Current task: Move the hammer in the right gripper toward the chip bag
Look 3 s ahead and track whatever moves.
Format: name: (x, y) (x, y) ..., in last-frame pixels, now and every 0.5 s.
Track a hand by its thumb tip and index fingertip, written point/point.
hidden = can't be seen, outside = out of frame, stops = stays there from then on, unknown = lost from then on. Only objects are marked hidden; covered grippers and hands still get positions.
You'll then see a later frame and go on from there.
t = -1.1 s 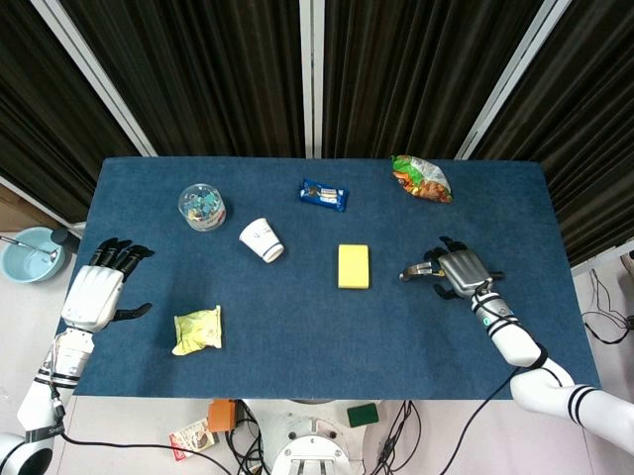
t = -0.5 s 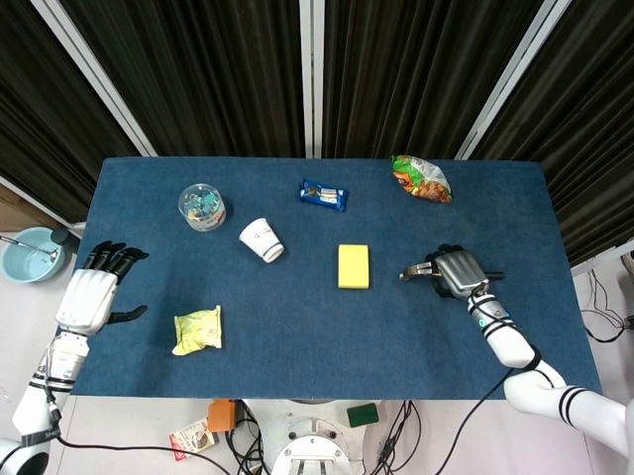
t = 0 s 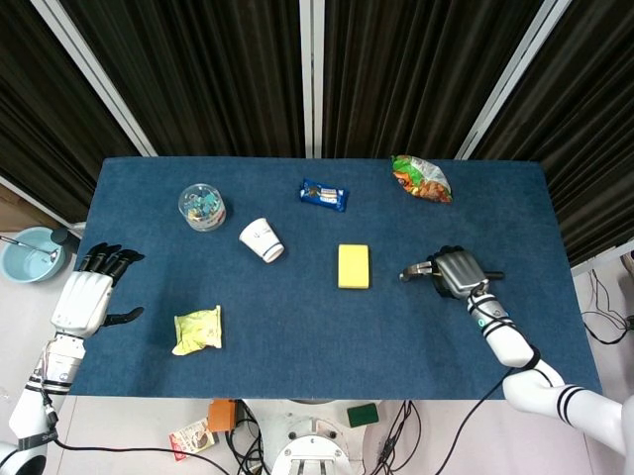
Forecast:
claw hammer with black handle: (451, 274) (457, 262) (457, 255) (434, 253) (409, 251) (403, 253) (420, 249)
left robot hand: (143, 309)/(144, 256) (143, 309)/(143, 257) (140, 311)/(139, 258) (137, 313)/(136, 260) (134, 314)/(132, 262) stops
right robot hand: (435, 274)/(429, 263) (437, 268)/(433, 260) (433, 262)/(428, 255) (411, 258)/(405, 251) (387, 255)/(381, 248) (381, 257)/(375, 250) (398, 251)/(393, 244)

